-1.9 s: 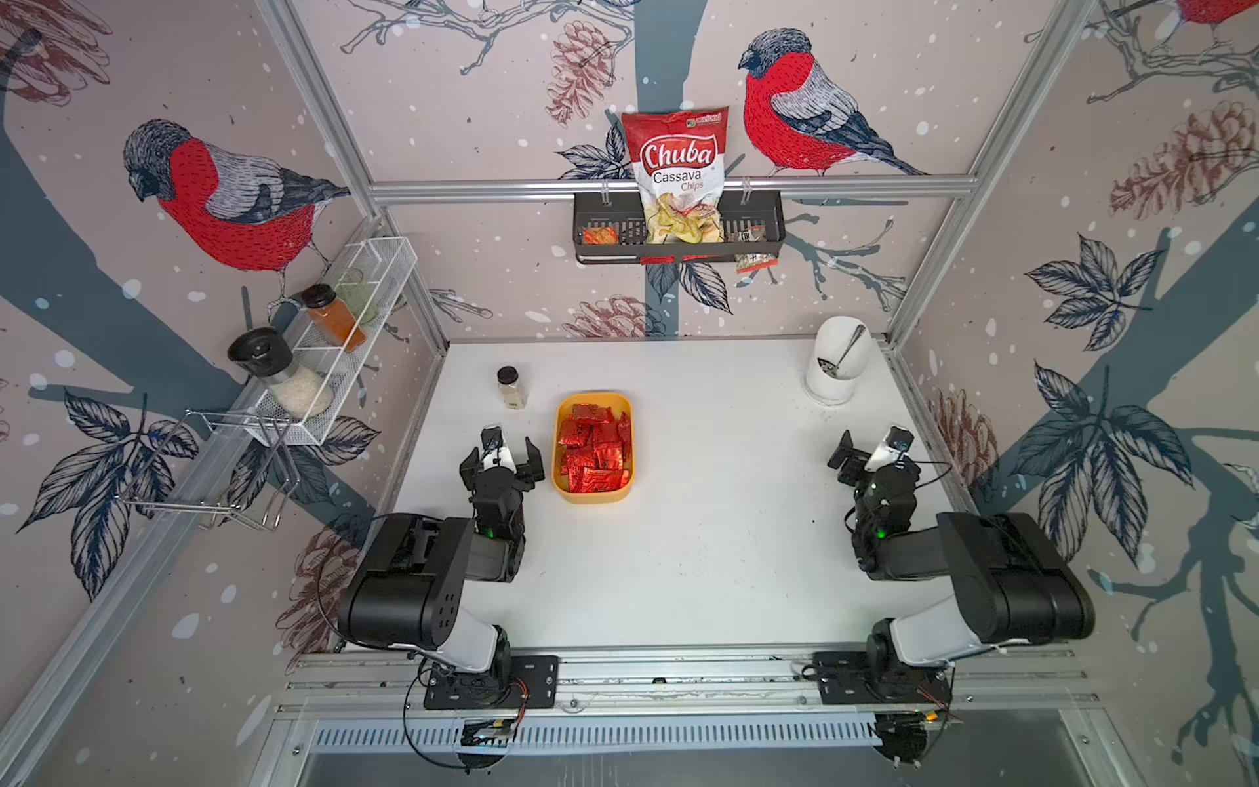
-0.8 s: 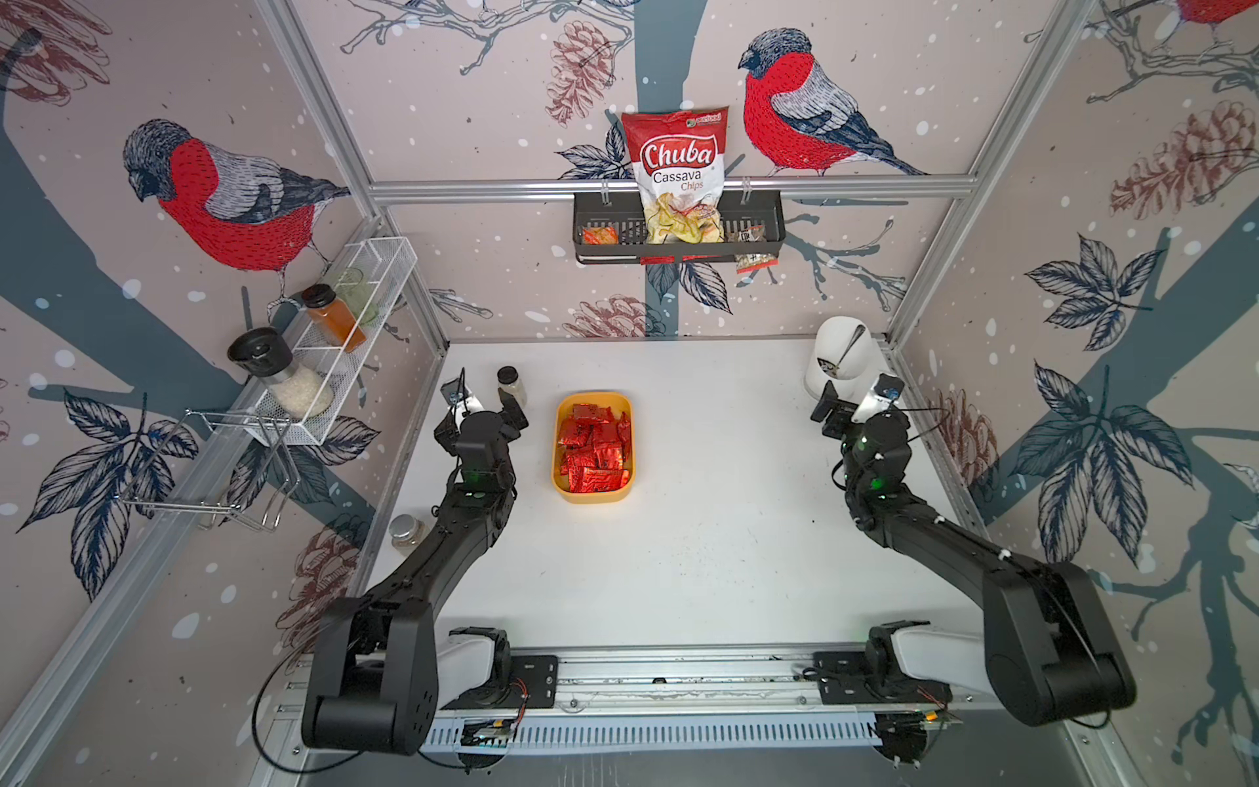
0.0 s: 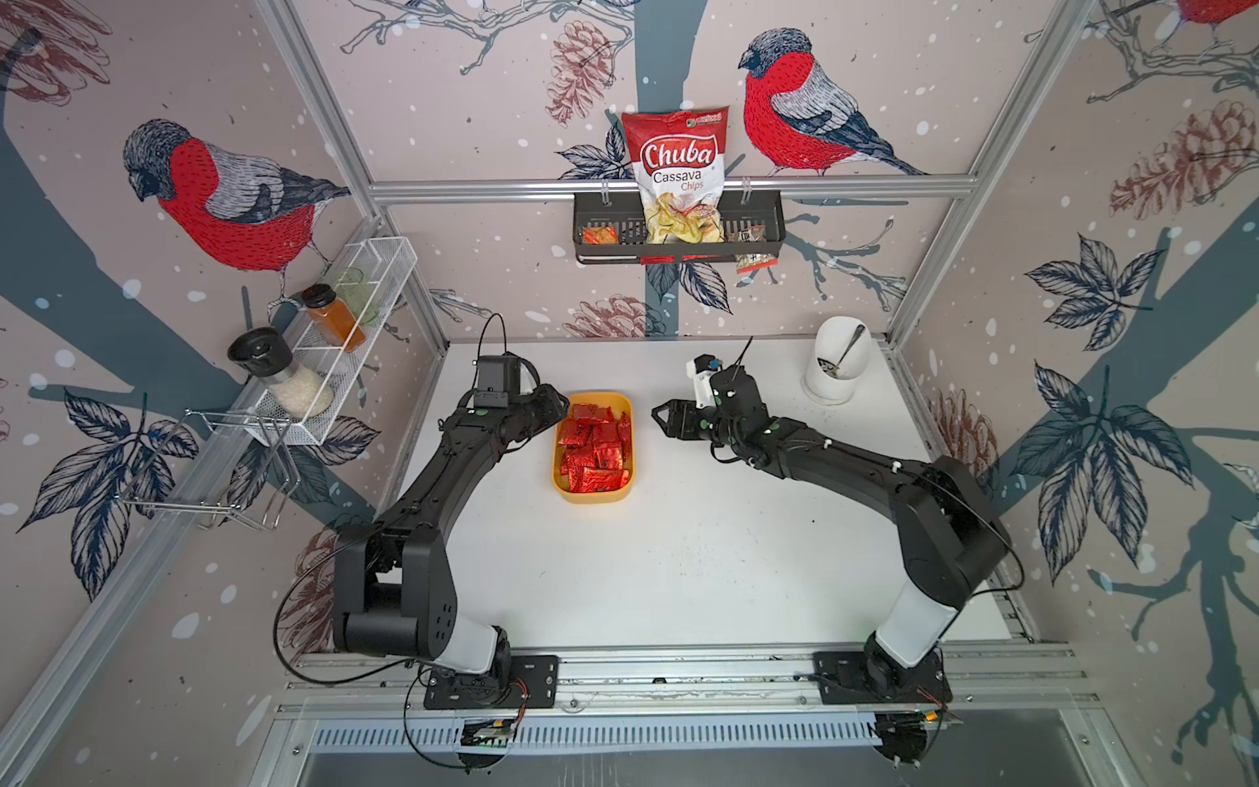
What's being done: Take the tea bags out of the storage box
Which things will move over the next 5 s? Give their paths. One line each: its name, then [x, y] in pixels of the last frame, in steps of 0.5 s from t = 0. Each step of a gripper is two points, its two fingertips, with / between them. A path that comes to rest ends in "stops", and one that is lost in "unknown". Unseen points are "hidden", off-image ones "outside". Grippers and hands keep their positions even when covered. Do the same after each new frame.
red tea bag: [574, 433] [574, 433] [574, 433] [574, 433] [576, 433] [627, 402] [698, 387] [719, 382] [696, 390] [687, 394] [685, 395]
robot's left gripper: [552, 412]/[568, 402] [567, 424]/[580, 412] [570, 424]/[581, 412] [578, 420]/[584, 414] [581, 419]/[582, 419] [602, 401]/[603, 400] [698, 385]/[699, 385] [719, 379]/[720, 378] [688, 392]/[689, 391] [666, 389]/[681, 384] [608, 402]/[625, 396]
robot's right gripper: [654, 412]/[679, 413] [652, 418]/[678, 418] [662, 423]/[687, 424] [666, 423]/[690, 425] [666, 423]/[690, 425] [678, 406]/[698, 412] [755, 384]/[774, 395] [763, 410]/[784, 420] [755, 415]/[776, 425] [740, 418]/[763, 427] [662, 428]/[687, 428]

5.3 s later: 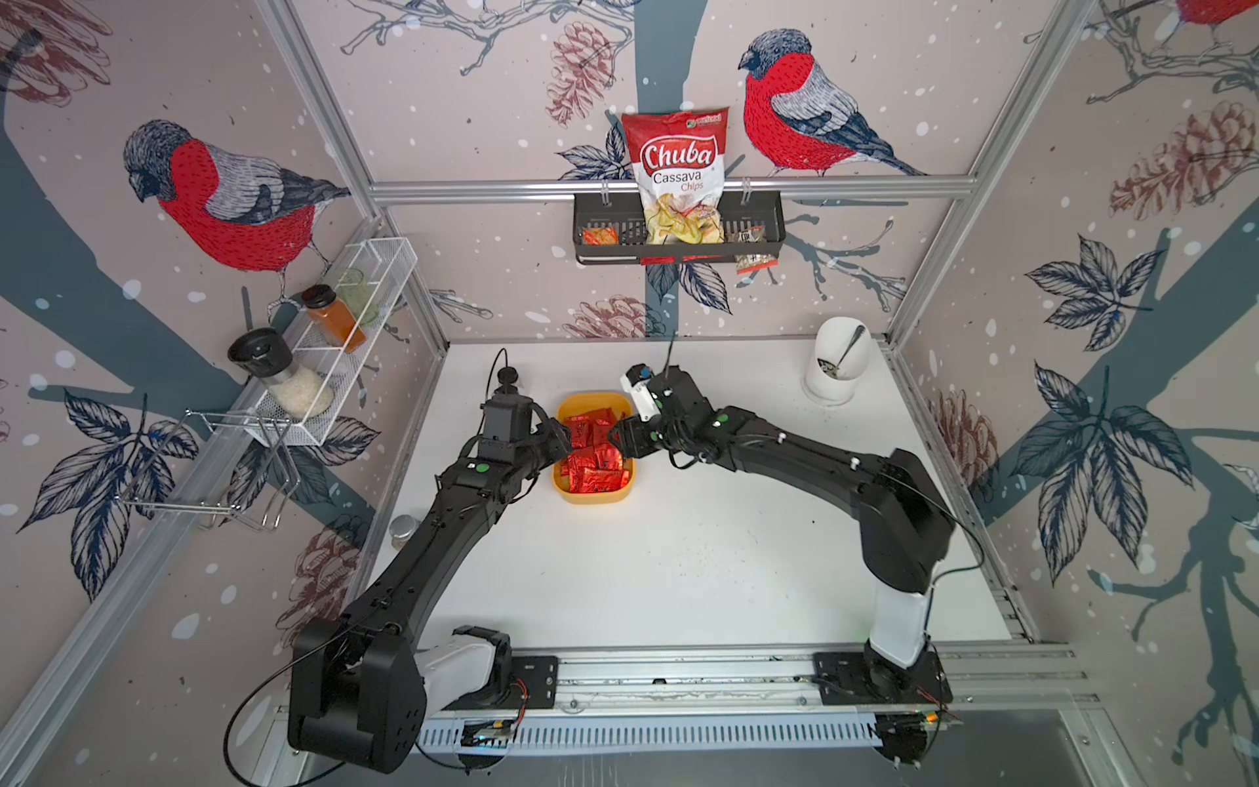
red tea bag: [580, 460] [580, 460] [580, 460] [580, 460] [580, 462] [608, 451] [653, 410] [700, 384] [723, 388] stops
robot's left gripper: [551, 441]/[570, 430] [524, 486]/[543, 470] [533, 498]/[551, 482] [534, 499]/[552, 484] [535, 499]/[553, 484] [536, 498]/[554, 482] [540, 497]/[557, 482] [544, 497]/[561, 482] [545, 496]/[562, 481] [545, 496]/[562, 481] [563, 475]/[580, 465]
robot's right gripper: [607, 436]/[631, 427] [584, 454]/[601, 438] [583, 477]/[597, 460] [577, 477]/[587, 465] [580, 476]/[581, 475] [594, 438]/[595, 437] [642, 392]/[643, 391] [719, 357]/[720, 357] [725, 373]/[726, 373] [721, 369]/[723, 369] [713, 362]/[733, 364]

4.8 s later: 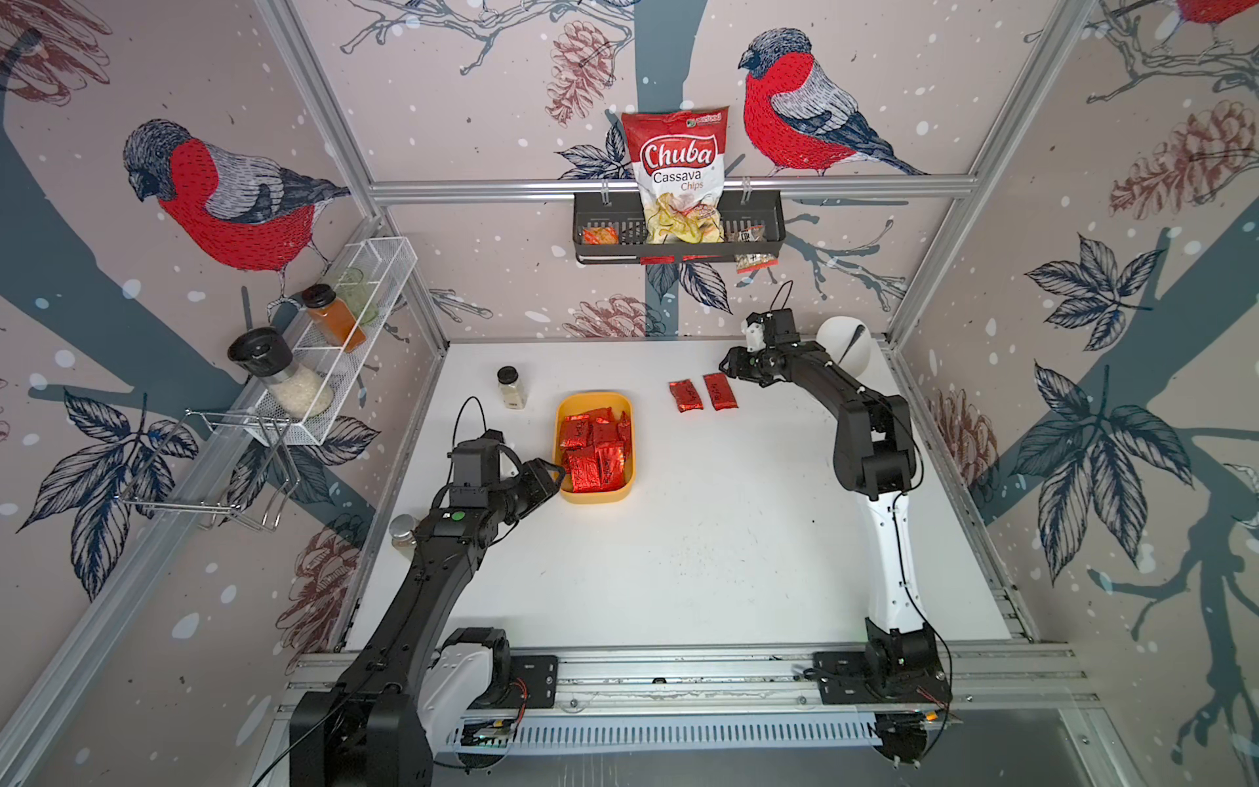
red tea bag: [584, 470] [584, 470] [584, 470] [588, 469] [599, 457] [693, 404] [759, 381] [748, 381] [748, 389] [746, 390] hidden
robot's left gripper: [546, 485]/[564, 471] [578, 469]/[594, 463] [592, 459]/[604, 455] [602, 460]/[603, 460] [602, 427]/[603, 427] [689, 394]/[690, 393] [757, 370]/[758, 370] [739, 373]/[739, 372] [734, 380]/[740, 377] [731, 367]/[742, 363] [627, 400]/[644, 395]
robot's right gripper: [718, 367]/[735, 370] [696, 370]/[719, 368] [674, 413]/[702, 405] [677, 417]/[705, 410] [694, 401]/[723, 396] [764, 391]/[795, 393] [787, 415]/[819, 417] [780, 430]/[812, 431] [774, 432]/[806, 433] [753, 427]/[785, 426] [684, 422]/[712, 420]

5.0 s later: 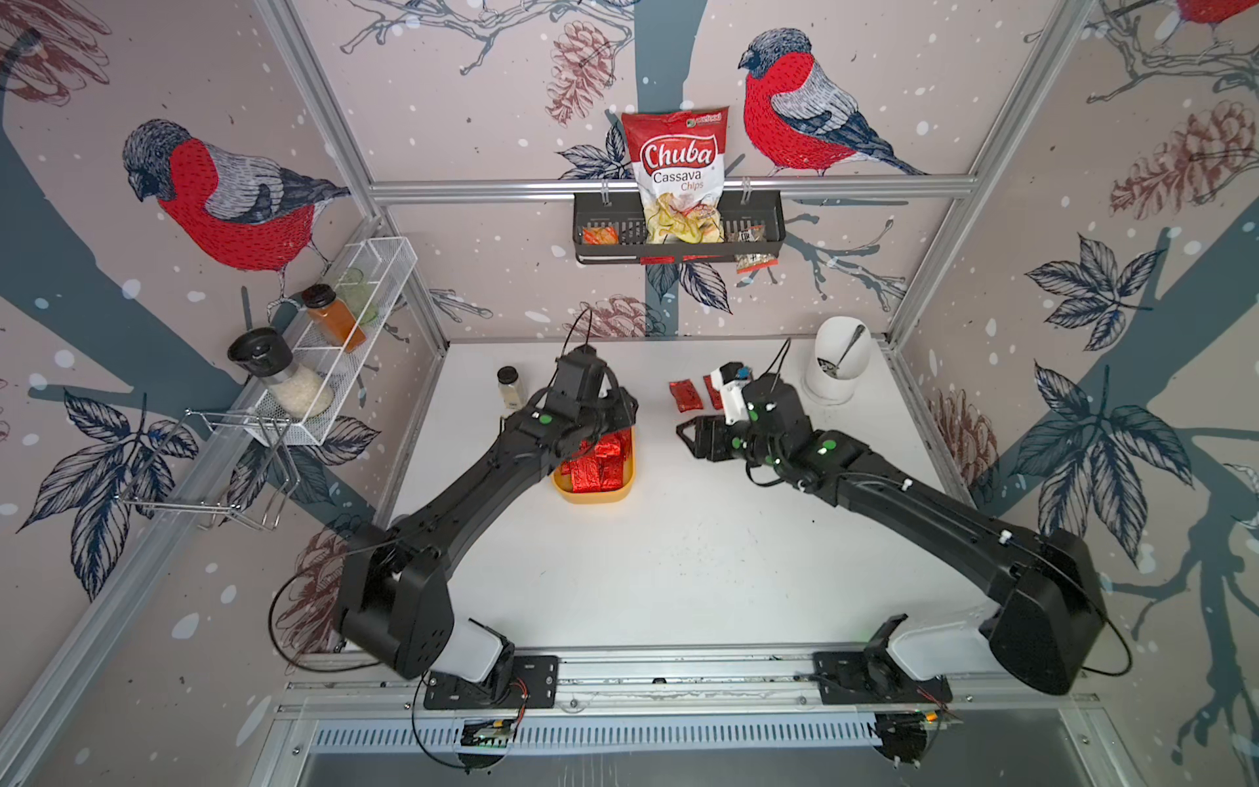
red tea bag: [588, 468] [588, 468] [588, 468] [589, 469] [592, 470] [595, 468] [598, 463] [624, 422] [683, 401] [678, 402] [668, 404]
robot's left gripper: [620, 409]/[637, 403] [567, 450]/[584, 444] [563, 467]/[576, 463] [575, 472]/[576, 472] [561, 465]/[579, 460] [572, 477]/[590, 472] [584, 466]/[585, 465] [611, 418]/[613, 417] [678, 394]/[679, 393] [650, 392]/[651, 391] [648, 401]/[649, 400]
robot's right gripper: [678, 429]/[706, 426] [635, 462]/[662, 457] [670, 450]/[699, 447] [684, 450]/[714, 449] [649, 454]/[679, 451] [639, 459]/[667, 455] [644, 460]/[673, 456] [691, 416]/[719, 418] [746, 426]/[773, 430] [748, 439]/[776, 443] [743, 440]/[771, 444]

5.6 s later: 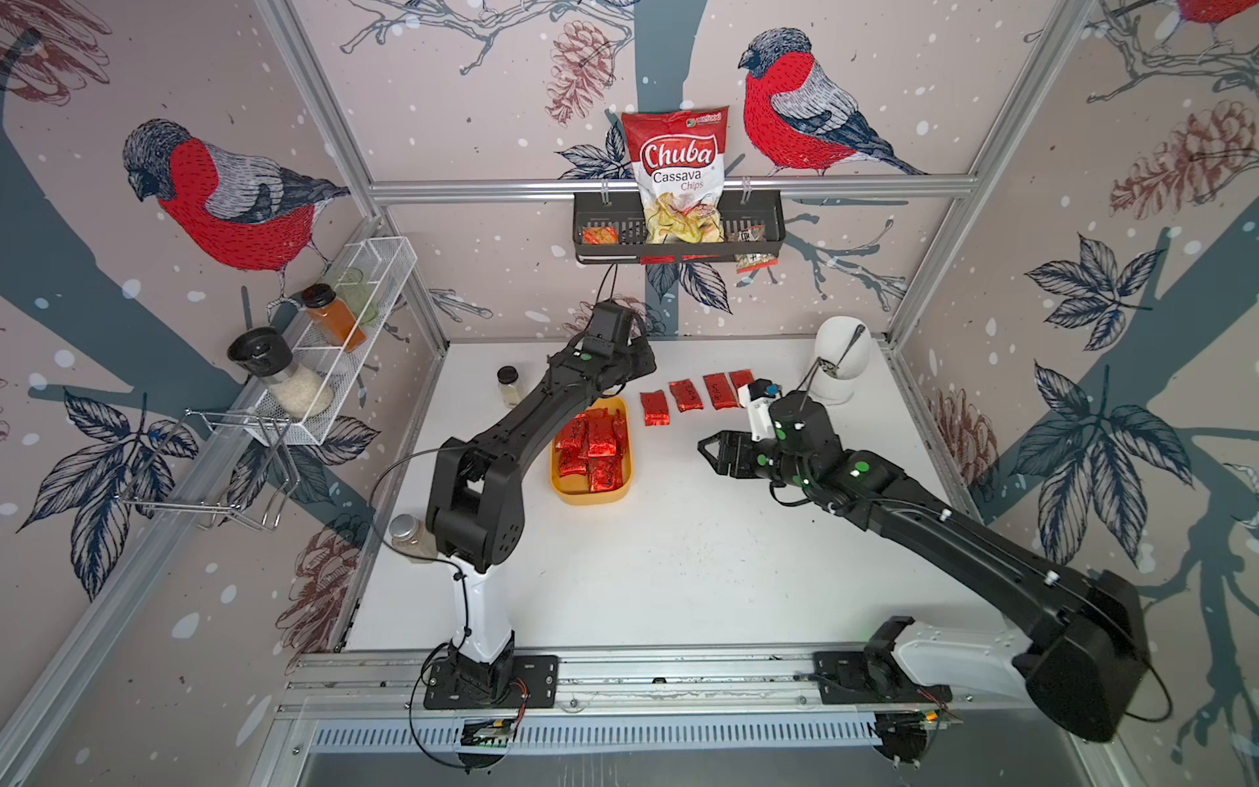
red tea bag: [602, 441] [602, 441] [602, 441] [602, 441] [602, 441] [605, 441] [607, 439] [623, 428] [657, 426] [673, 453] [665, 456]
robot's left gripper: [638, 361]/[653, 355] [571, 443]/[589, 433] [549, 496]/[568, 483] [551, 501]/[571, 487] [554, 501]/[573, 488] [557, 499]/[576, 486] [557, 499]/[577, 486] [558, 491]/[577, 478] stops
robot's right gripper: [700, 446]/[727, 447] [627, 418]/[650, 418] [580, 419]/[605, 417] [587, 434]/[618, 432] [589, 439]/[611, 437] [610, 433]/[626, 430] [621, 432]/[622, 432] [617, 405]/[618, 405] [681, 422]/[683, 422] [676, 446]/[678, 447] [672, 452]/[674, 453]

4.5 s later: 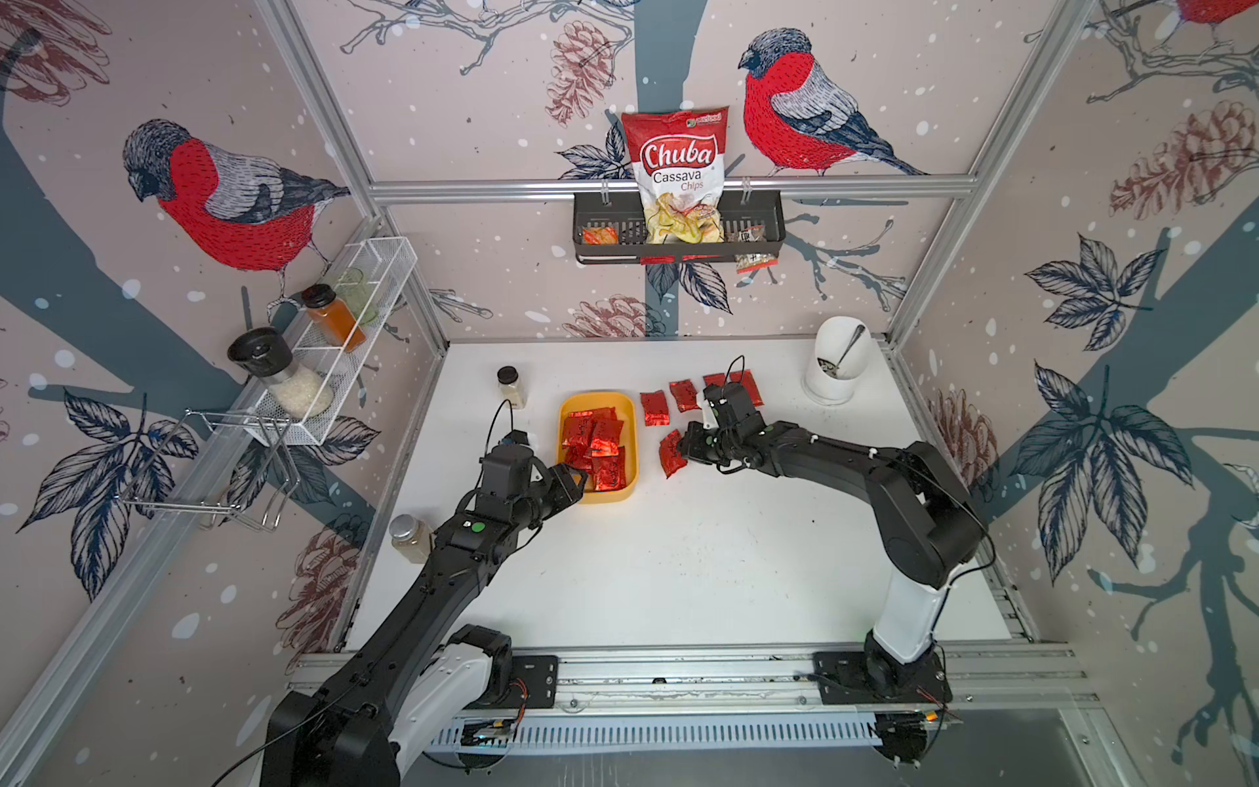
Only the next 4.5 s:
robot's left gripper: [566, 486]/[585, 474] [563, 490]/[583, 477] [562, 467]/[584, 456] [591, 419]/[617, 418] [600, 426]/[626, 434] [590, 431]/[619, 441] [593, 430]/[617, 437] [603, 410]/[631, 414] [686, 451]/[713, 450] [687, 454]/[713, 448]
robot's right gripper: [676, 446]/[678, 447] [672, 452]/[674, 453] [671, 444]/[689, 451] [678, 426]/[711, 431] [693, 431]/[728, 435] [694, 432]/[729, 435] [697, 431]/[731, 434] [711, 429]/[745, 433] [750, 444]/[784, 448] [756, 461]/[789, 464]

